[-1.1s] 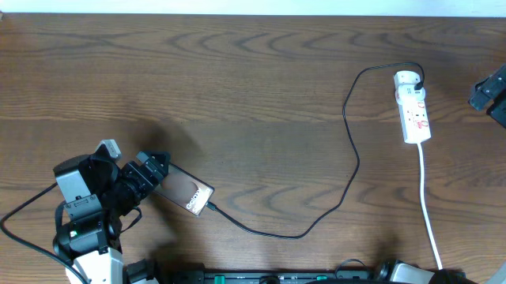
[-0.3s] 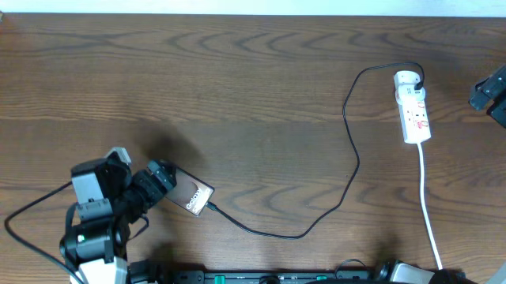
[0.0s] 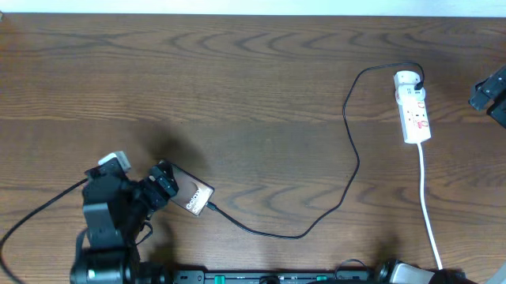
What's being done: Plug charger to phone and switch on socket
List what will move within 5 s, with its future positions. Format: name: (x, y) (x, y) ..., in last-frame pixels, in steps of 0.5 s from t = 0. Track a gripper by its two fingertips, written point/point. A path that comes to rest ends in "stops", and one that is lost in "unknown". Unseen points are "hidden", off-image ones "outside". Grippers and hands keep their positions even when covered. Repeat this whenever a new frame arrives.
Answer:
robot's left gripper: (138, 177)/(169, 161) (120, 142)/(162, 144) (135, 157)/(175, 159) (129, 164)/(168, 161) (130, 164)/(168, 161) (134, 167)/(171, 164) (137, 171)/(174, 168) (132, 165)/(170, 163) stops

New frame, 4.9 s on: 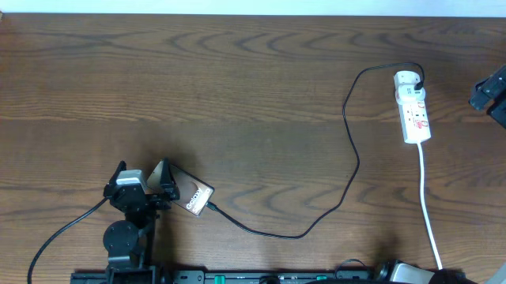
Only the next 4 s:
robot's right gripper: (478, 87)/outside (478, 86)/outside (403, 44)/(451, 53) (378, 117)/(423, 117) (367, 154)/(408, 156) (366, 159)/(408, 162) stops

